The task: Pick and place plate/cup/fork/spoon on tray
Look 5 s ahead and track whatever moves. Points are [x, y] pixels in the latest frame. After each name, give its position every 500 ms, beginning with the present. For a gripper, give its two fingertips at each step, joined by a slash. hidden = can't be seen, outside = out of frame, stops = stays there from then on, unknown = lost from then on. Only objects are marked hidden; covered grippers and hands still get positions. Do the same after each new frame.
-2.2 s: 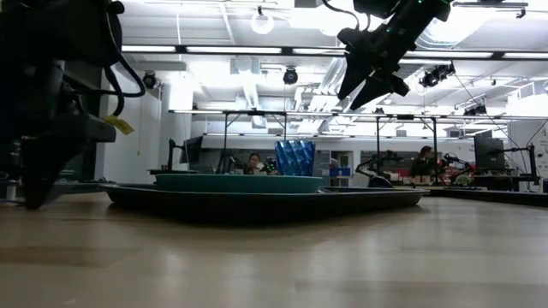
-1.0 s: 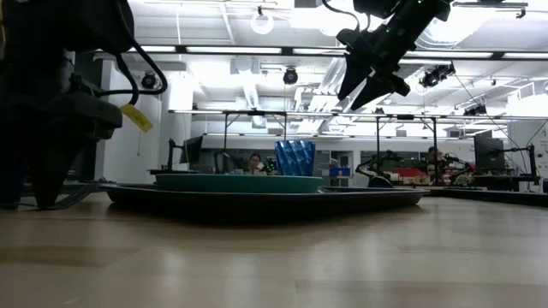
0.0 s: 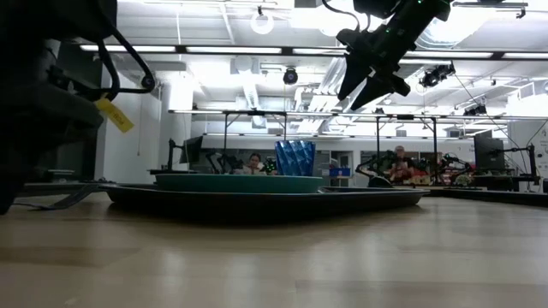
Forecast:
metal fork: [58, 197] [58, 197] [58, 197] [56, 196] [56, 196] [53, 169] [135, 117] [216, 65] [273, 62] [279, 71] [279, 74]
robot's left gripper: outside outside outside outside outside outside [121, 47]/[122, 46] [225, 42]/[226, 41] [280, 65]/[280, 65] [282, 71]/[283, 70] [282, 72]/[282, 71]
robot's right gripper: [342, 99]/[353, 108] [342, 99]/[353, 108] [342, 99]/[353, 108] [342, 99]/[353, 108] [342, 99]/[353, 108] [342, 99]/[353, 108] [336, 94]/[347, 104] [314, 69]/[324, 83] [294, 16]/[300, 34] [287, 43]/[296, 58] [285, 50]/[295, 62]

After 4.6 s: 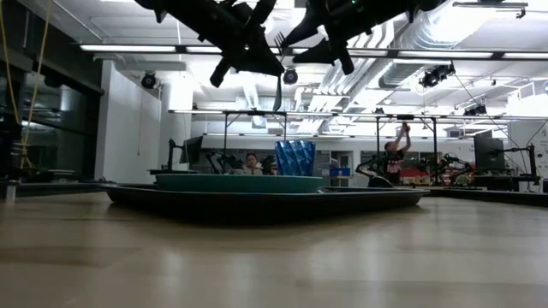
metal fork: [279, 72] [279, 74] [282, 87] [290, 74] [301, 71] [322, 107] [344, 143] [358, 165] [363, 169] hidden hidden
black tray: [265, 202] [265, 202] [265, 202] [265, 202] [265, 202] [268, 202] [270, 203] [276, 203] [283, 204] stops
teal plate: [239, 186] [239, 186] [239, 186] [239, 186] [239, 186] [242, 186] [244, 186] [250, 186] [257, 187] stops
blue textured cup: [295, 165] [295, 165] [295, 165] [295, 165] [295, 165] [297, 165] [299, 165] [304, 165] [309, 165] stops
robot's left gripper: [281, 72]/[282, 71] [281, 73]/[282, 72] [285, 83]/[286, 82] [285, 82]/[286, 81] [268, 82]/[276, 72] [233, 21]/[242, 4] [227, 9]/outside stops
robot's right gripper: [284, 45]/[294, 60] [285, 50]/[296, 62] [286, 50]/[294, 59] [290, 55]/[291, 56] [306, 59]/[306, 59] [333, 68]/[333, 68] [321, 115]/[321, 115] [321, 142]/[321, 142] [326, 149]/[326, 149] [327, 149]/[326, 150] [363, 150]/[361, 152]

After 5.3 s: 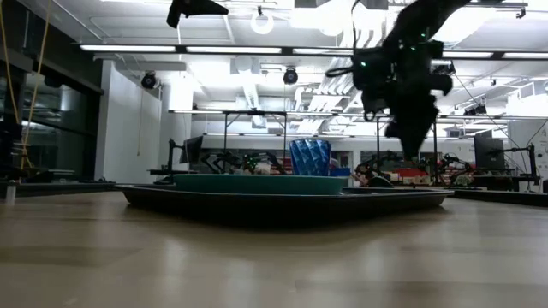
robot's left gripper: [228, 12]/outside [228, 13]/outside [228, 12]/outside [229, 11]/outside [229, 11]/outside [229, 11]/outside [229, 11]/outside [229, 11]/outside [229, 11]/outside [229, 11]/outside outside
robot's right gripper: [413, 153]/[410, 156] [412, 134]/[412, 134] [339, 25]/[339, 25] [335, 9]/[335, 9] stops

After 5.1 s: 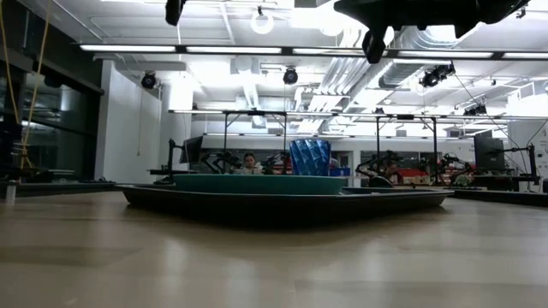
robot's left gripper: outside outside [170, 7]/[170, 7] [143, 23]/[143, 23] [139, 69]/[139, 69] [139, 75]/[139, 75] stops
robot's right gripper: [336, 9]/[336, 9] [340, 1]/[340, 1] [342, 0]/[342, 0] [342, 1]/[342, 1] [342, 5]/[342, 5] outside outside [451, 6]/[451, 6] [445, 66]/[445, 66] [449, 84]/[449, 84] [449, 85]/[449, 85]

